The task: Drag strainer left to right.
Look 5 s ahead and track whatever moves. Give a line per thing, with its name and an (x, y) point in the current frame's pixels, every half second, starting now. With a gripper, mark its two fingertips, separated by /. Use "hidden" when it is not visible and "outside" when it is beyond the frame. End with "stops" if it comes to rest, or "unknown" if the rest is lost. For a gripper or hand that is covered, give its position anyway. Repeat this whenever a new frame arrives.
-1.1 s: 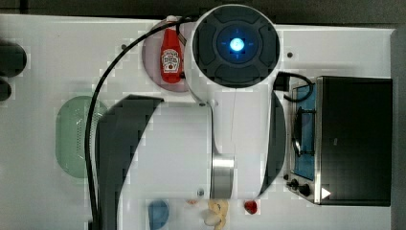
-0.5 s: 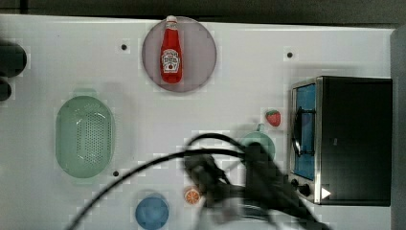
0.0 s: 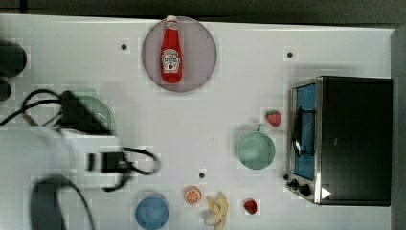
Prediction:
green oval strainer: (85, 137) (85, 137) (85, 137) (86, 139) (94, 140) (100, 138) (121, 136) (151, 135) (181, 134) (199, 133) (210, 133)
gripper: (120, 167)/(90, 135) (71, 185)/(55, 156) (73, 170)/(67, 140) (106, 166)/(106, 141) (111, 156)/(112, 130) (116, 154)/(117, 127) (145, 156)/(148, 131) (167, 152)/(169, 126) (199, 149)/(201, 124) (218, 150)/(219, 125) (228, 149)/(229, 124)

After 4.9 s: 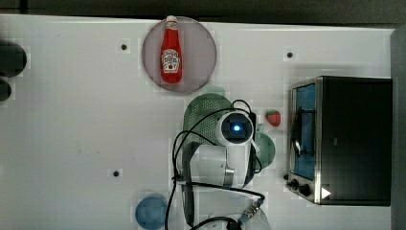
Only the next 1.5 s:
gripper: (226, 150)/(228, 125) (230, 154)/(224, 129) (232, 144)/(214, 113) (240, 175)/(212, 135)

